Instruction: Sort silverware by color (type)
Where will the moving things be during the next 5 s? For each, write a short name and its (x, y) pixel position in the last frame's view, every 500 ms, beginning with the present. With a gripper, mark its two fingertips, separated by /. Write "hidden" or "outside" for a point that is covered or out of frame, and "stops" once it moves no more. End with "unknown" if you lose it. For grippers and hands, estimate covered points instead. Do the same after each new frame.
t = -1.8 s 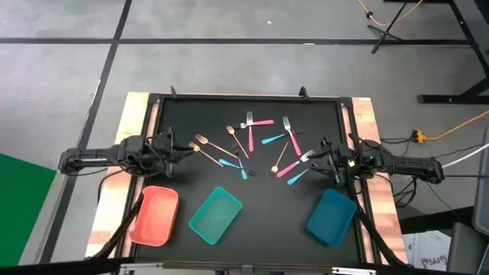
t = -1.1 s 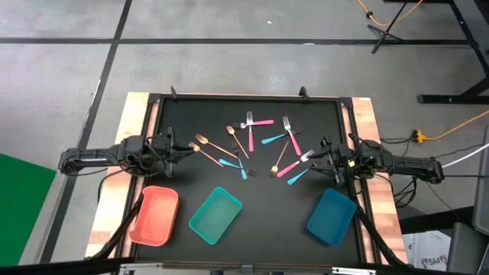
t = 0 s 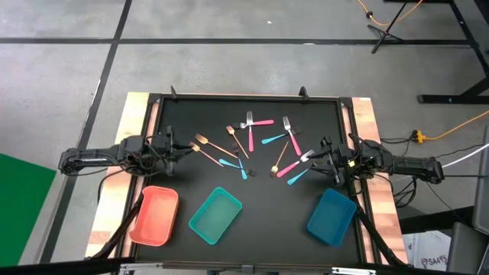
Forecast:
right gripper: (309, 157)/(309, 168) (307, 150)/(309, 161) (312, 142)/(313, 154) (312, 139)/(314, 151) (303, 146)/(306, 158) (292, 155)/(296, 167) (289, 163)/(295, 174) (289, 167)/(295, 179) (290, 169)/(296, 181) (290, 170)/(295, 179) (291, 171)/(293, 176)

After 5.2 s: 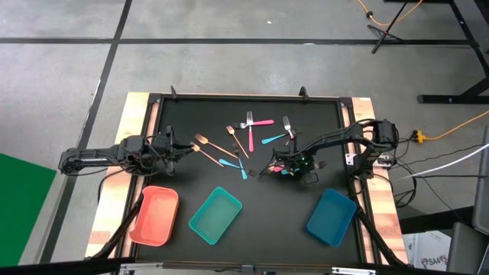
blue-handled fork: (300, 172) (298, 173) (305, 195) (313, 215) (322, 219) stops
left gripper: (193, 145)/(193, 150) (193, 145)/(193, 150) (193, 145)/(193, 150) (193, 145)/(193, 150) (193, 145)/(193, 150) (193, 145)/(193, 150) (193, 145)/(193, 150) (191, 143)/(191, 148) (189, 141)/(189, 145) (190, 135)/(190, 139) (198, 128)/(198, 132)
right gripper: (291, 171)/(293, 176) (290, 172)/(291, 177) (299, 196)/(301, 200) (308, 214)/(310, 218) (316, 220)/(319, 224) (316, 221)/(319, 225) (316, 222)/(319, 226) (315, 220)/(319, 226) (313, 218)/(319, 226) (312, 198)/(317, 207) (301, 163)/(304, 175)

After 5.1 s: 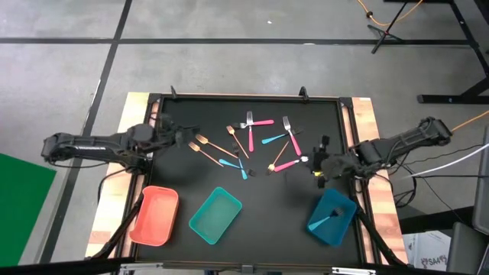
gold fork: (206, 154) (206, 154) (206, 154) (206, 154) (206, 154) (205, 155) (202, 156) (200, 159) (202, 171) (209, 190) (215, 209)
left gripper: (199, 127)/(199, 131) (203, 137)/(201, 142) (206, 143)/(202, 148) (206, 145)/(201, 151) (206, 147)/(200, 153) (203, 149)/(199, 154) (200, 151)/(196, 155) (199, 152)/(196, 155) (203, 163)/(200, 164) (210, 180)/(207, 180) (218, 196)/(214, 197)
right gripper: (299, 157)/(301, 168) (285, 154)/(287, 166) (280, 152)/(282, 163) stops

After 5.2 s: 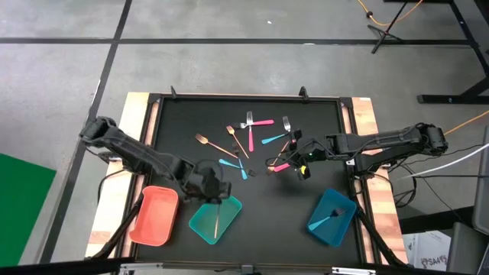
left gripper: (221, 203)/(217, 203) (220, 209)/(216, 209) (219, 210)/(216, 210) (221, 209)/(216, 208) (223, 209)/(215, 208) (225, 193)/(216, 192) (224, 162)/(215, 163) (217, 144)/(210, 148) (212, 141)/(206, 147) stops

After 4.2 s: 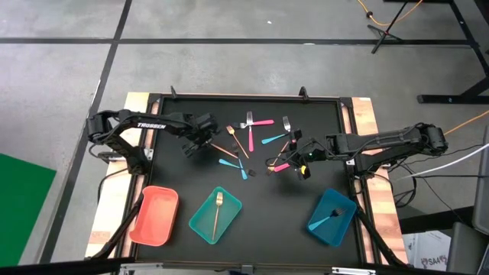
gold fork: (216, 147) (216, 147) (216, 147) (216, 147) (216, 148) (214, 151) (225, 148) (234, 177) (227, 202) (215, 225) (212, 226)
blue-handled fork: (237, 167) (237, 167) (237, 167) (237, 167) (237, 167) (237, 176) stops
left gripper: (212, 141)/(206, 147) (211, 141)/(206, 146) (210, 141)/(206, 145) (209, 141)/(207, 144) (210, 142)/(208, 145) (211, 143)/(209, 145) (226, 139)/(222, 140) (238, 166)/(235, 165) (232, 190)/(228, 190) (221, 212)/(217, 212) (219, 213)/(215, 212)

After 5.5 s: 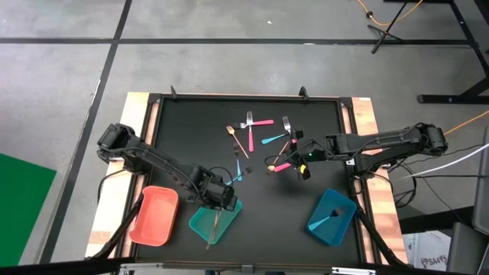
left gripper: (222, 210)/(219, 209) (224, 210)/(217, 209) (232, 200)/(225, 202) (240, 189)/(234, 196) (245, 181)/(240, 191) (241, 178)/(238, 188) (236, 176)/(236, 186) (234, 175)/(234, 184) (232, 174)/(232, 181) (230, 174)/(231, 178) (231, 173)/(231, 176)

